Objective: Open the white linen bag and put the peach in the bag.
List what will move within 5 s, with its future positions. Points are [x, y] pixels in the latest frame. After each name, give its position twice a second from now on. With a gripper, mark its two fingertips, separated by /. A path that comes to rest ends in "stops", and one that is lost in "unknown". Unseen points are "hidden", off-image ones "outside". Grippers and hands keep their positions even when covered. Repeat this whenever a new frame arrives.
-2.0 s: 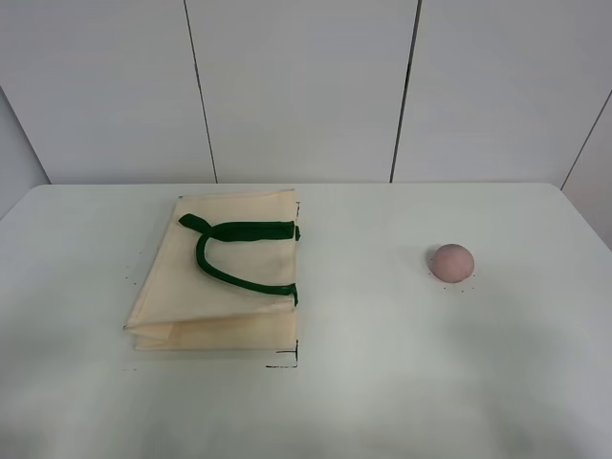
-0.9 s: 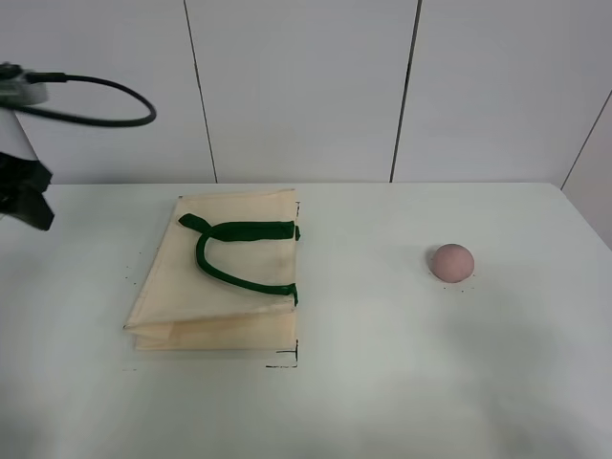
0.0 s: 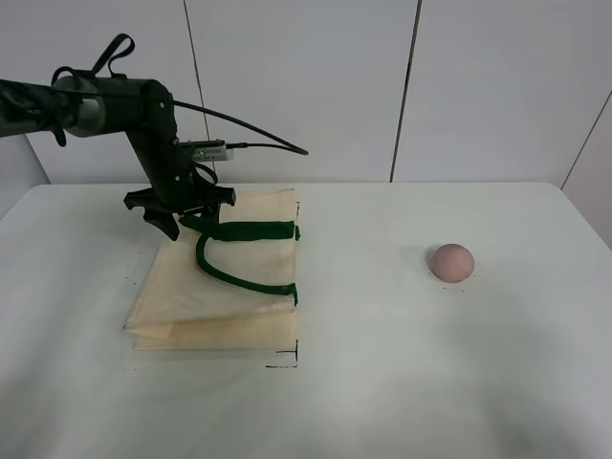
cream linen bag with green handles: [221, 273] [221, 273] [220, 273] [217, 272] [215, 264] [209, 242] [216, 242] stops
pink peach: [452, 263] [452, 263] [452, 263] [452, 263] [452, 263] [452, 263] [452, 263] [452, 263] [452, 263] [442, 227] [395, 161]
left gripper: [175, 240]/[214, 234] [179, 257]/[218, 257] [187, 266]/[216, 266] [199, 236]/[206, 236] [189, 135]/[198, 136] [165, 67]/[175, 69] stops
right gripper: outside outside outside outside outside outside [599, 297]/[606, 291] [464, 239]/[528, 231] [427, 264]/[478, 255] [422, 233]/[453, 225] [383, 167]/[394, 160]

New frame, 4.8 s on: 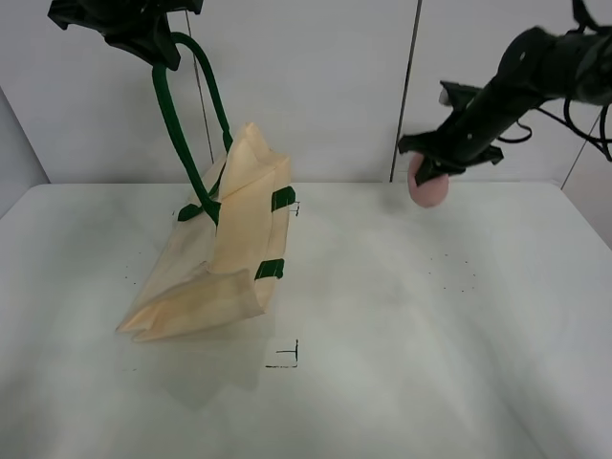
pink peach: [428, 180] [331, 145] [262, 204] [238, 234] [231, 250] stops
right gripper: [417, 186]/[427, 179] [319, 150]/[330, 144] [250, 205]/[262, 199] [221, 228]/[255, 217] [247, 231]/[298, 218] [348, 209]/[401, 203] [411, 199]/[466, 199] [460, 223]/[528, 222] [516, 275]/[604, 273] outside outside

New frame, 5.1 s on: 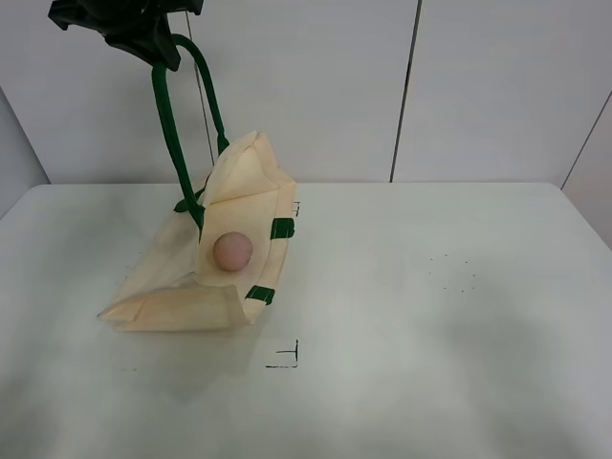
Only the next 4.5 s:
cream linen bag with green handles: [210, 244] [212, 248] [213, 270] stops
left gripper: [166, 69]/[176, 71] [174, 83]/[183, 85] [205, 198]/[212, 199] [182, 208]/[219, 212] [130, 204]/[171, 204] [80, 195]/[126, 193] [2, 229]/[65, 227] outside outside outside

